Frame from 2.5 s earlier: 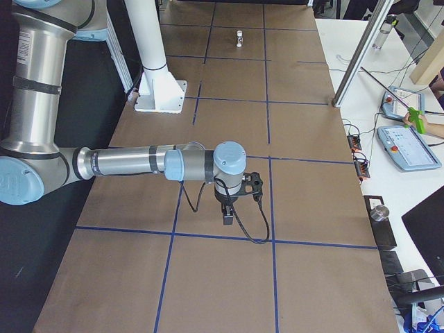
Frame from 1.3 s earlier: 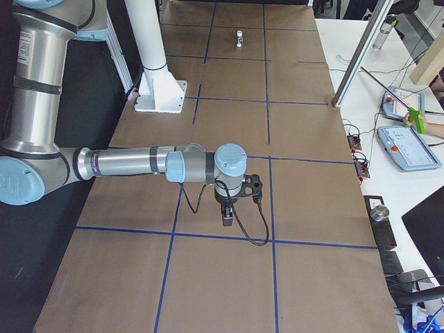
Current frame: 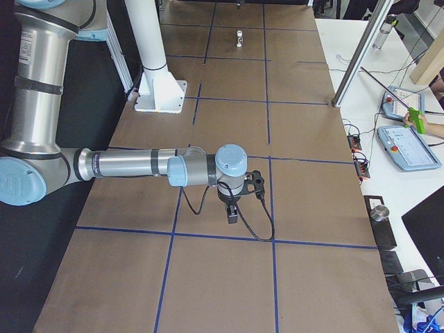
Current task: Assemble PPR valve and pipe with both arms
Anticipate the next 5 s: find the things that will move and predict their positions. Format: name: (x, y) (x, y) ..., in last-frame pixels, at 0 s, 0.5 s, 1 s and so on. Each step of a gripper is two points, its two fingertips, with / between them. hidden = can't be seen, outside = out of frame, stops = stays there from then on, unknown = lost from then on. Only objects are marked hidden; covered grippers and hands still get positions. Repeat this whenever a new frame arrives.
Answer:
white PPR valve: (239, 39) (239, 39) (239, 39) (239, 39) (240, 40) (240, 42) (241, 45) (240, 51) (236, 67) (233, 83) (232, 90)
robot's left gripper: (241, 7)/(237, 11) (241, 19)/(238, 24) (240, 27)/(238, 33) (239, 31)/(237, 38) (239, 34)/(238, 39) (239, 36)/(238, 39) (241, 37)/(240, 39) (235, 56)/(235, 58) (228, 73)/(228, 75) (229, 82)/(229, 85) (231, 86)/(231, 89)

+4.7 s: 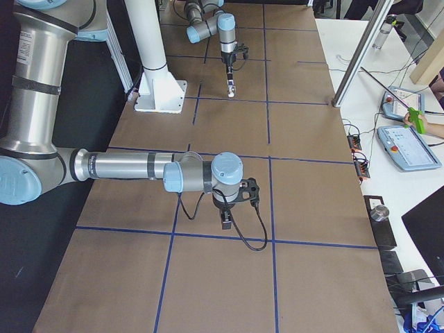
robot's left gripper: (230, 83)/(230, 86) (231, 87)/(232, 91) (232, 88)/(232, 92) (232, 88)/(232, 92) (232, 87)/(232, 92) (232, 83)/(232, 90) (229, 75)/(229, 81) stops
robot's right gripper: (222, 201)/(225, 224) (222, 201)/(225, 224) (222, 201)/(225, 224) (222, 201)/(225, 224) (222, 201)/(225, 224) (223, 199)/(226, 222) (230, 191)/(231, 212) (235, 180)/(235, 198) (230, 178)/(230, 195) (227, 182)/(228, 198) (227, 188)/(228, 193)

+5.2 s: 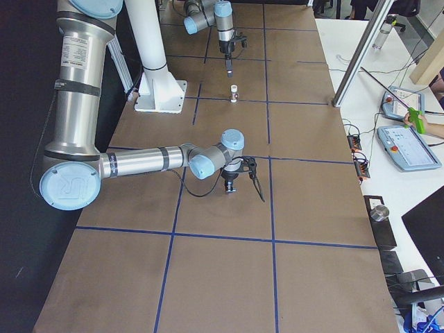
small metal pipe fitting: (230, 189) (241, 151) (240, 118) (238, 93) (235, 84) stops
robot's left gripper: (229, 73)/(229, 79) (227, 66)/(227, 71) (226, 62)/(226, 67) stops
robot's right gripper: (228, 184)/(229, 190) (239, 150)/(239, 155) (239, 106)/(238, 111) (238, 80)/(237, 84) (235, 79)/(234, 83) (234, 81)/(232, 85) stops

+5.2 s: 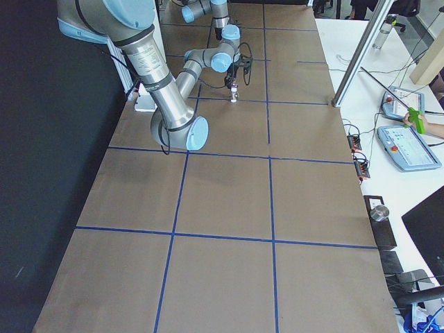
robot's left gripper: (226, 61)/(226, 66) (226, 60)/(226, 66) (225, 57)/(225, 62) (228, 49)/(226, 54) (236, 34)/(233, 39) (246, 19)/(242, 24) (252, 5)/(247, 10) (250, 1)/(247, 6) (250, 0)/(248, 5) outside/(245, 1) outside/(242, 1)
robot's right gripper: (234, 79)/(230, 88) (235, 76)/(230, 88) (239, 78)/(233, 92) (241, 106)/(236, 121) (254, 149)/(254, 167) (257, 189)/(261, 211) (249, 214)/(253, 238) (245, 215)/(249, 239) stops

